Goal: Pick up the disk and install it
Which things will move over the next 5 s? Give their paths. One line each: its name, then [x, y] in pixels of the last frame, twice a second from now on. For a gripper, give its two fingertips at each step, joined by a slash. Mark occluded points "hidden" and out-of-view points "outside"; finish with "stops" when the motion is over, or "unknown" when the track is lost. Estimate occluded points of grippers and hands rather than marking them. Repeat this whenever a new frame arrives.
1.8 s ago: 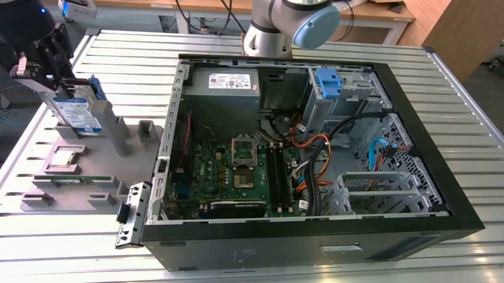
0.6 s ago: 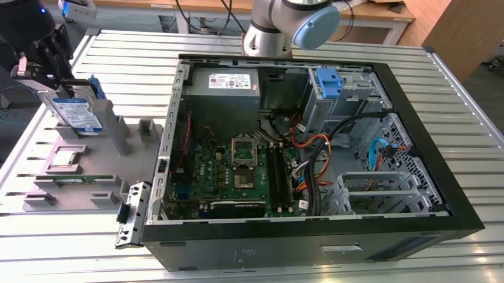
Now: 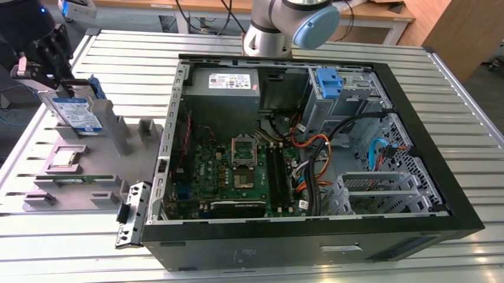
hard disk in blue caddy: [80, 109] [80, 109] [79, 107] [77, 105] [75, 102] [74, 99] [73, 98] [73, 98] [73, 98] [72, 96] [69, 91]
gripper: [74, 92]/[70, 102] [74, 92]/[69, 102] [73, 90]/[68, 100] [71, 87]/[66, 97] [68, 83]/[63, 93] [67, 81]/[62, 91] [67, 81]/[62, 91] [67, 81]/[62, 91] [67, 81]/[62, 91] [66, 79]/[61, 89] [63, 74]/[58, 84]

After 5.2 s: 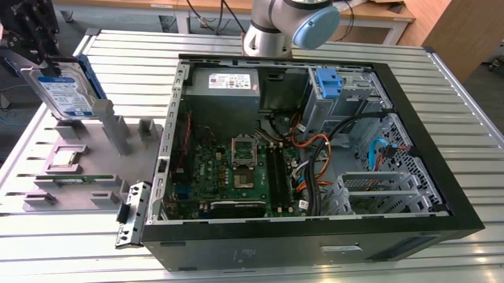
hard disk in blue caddy: [68, 90] [64, 83] [62, 80] [61, 79] [61, 79] [61, 79] [60, 77] [57, 73] [54, 68] [51, 62] [48, 57]
gripper: [62, 72]/[56, 82] [57, 64]/[51, 74] [54, 60]/[49, 70] [54, 60]/[49, 70] [54, 60]/[49, 70] [54, 60]/[48, 70] [53, 57]/[47, 67] [50, 53]/[44, 63] [47, 47]/[40, 57] [42, 41]/[36, 51] [38, 34]/[31, 44]

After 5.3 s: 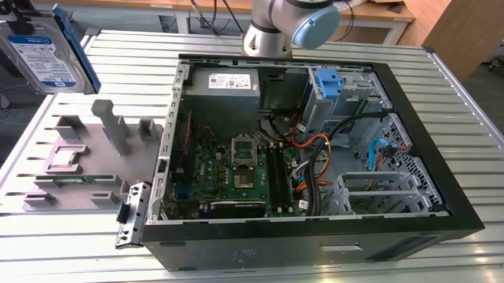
hard disk in blue caddy: [46, 53] [43, 48] [40, 43] [37, 38] [34, 33] [31, 28] [27, 21] [26, 18] [25, 17] [28, 17] [31, 17]
gripper: [36, 30]/[29, 40] [32, 24]/[25, 34] [29, 19]/[21, 28] [25, 12]/[17, 22] [21, 5]/[12, 15] outside/[7, 7] outside outside outside outside outside

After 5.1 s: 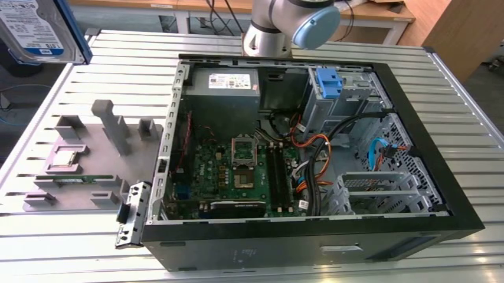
hard disk in blue caddy: [31, 17] [35, 17] [39, 18] [42, 18] [46, 18] [49, 18] [52, 18] [55, 18] [58, 18] [61, 18] [64, 19]

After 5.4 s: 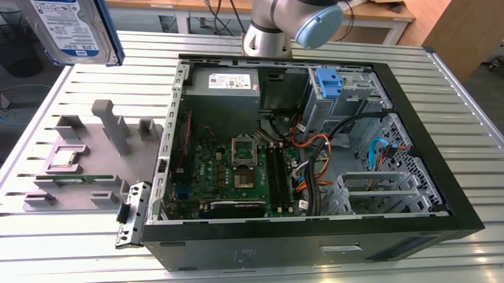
hard disk in blue caddy: [67, 19] [70, 19] [73, 19] [76, 19] [79, 19] [82, 19] [85, 19] [87, 20] [90, 20] [93, 20] [96, 20]

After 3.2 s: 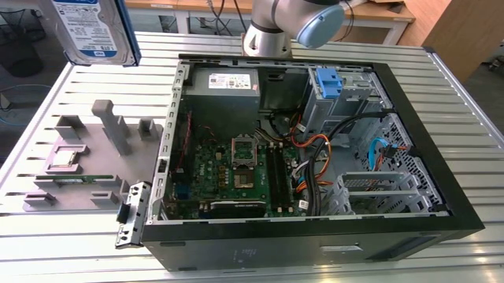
hard disk in blue caddy: [86, 20] [89, 20] [91, 20] [94, 20] [97, 20] [100, 20] [103, 20] [106, 20] [109, 20] [112, 20] [115, 20]

